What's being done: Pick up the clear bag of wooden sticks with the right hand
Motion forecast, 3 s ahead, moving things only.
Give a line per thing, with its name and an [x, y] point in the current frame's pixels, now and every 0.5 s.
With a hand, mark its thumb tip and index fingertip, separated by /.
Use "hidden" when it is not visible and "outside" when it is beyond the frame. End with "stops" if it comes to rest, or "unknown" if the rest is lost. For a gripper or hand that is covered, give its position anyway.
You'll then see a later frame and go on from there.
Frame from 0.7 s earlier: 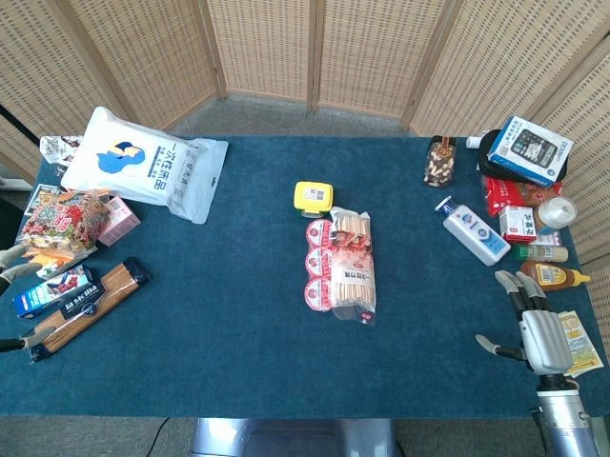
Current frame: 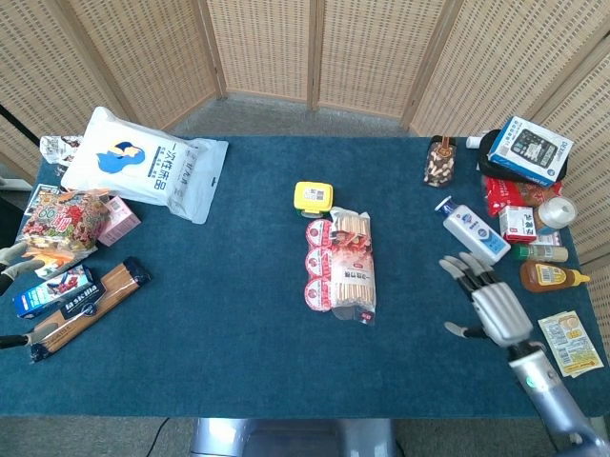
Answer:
clear bag of wooden sticks: [353, 266] [353, 266] [353, 266] [353, 266] [353, 266] [355, 269] [375, 274]
right robot hand: [446, 325]/[440, 262] [396, 301]/[359, 254] [382, 290]/[338, 258] [372, 285]/[330, 259] [363, 283]/[329, 261] [359, 284]/[334, 270] [374, 288]/[355, 277]

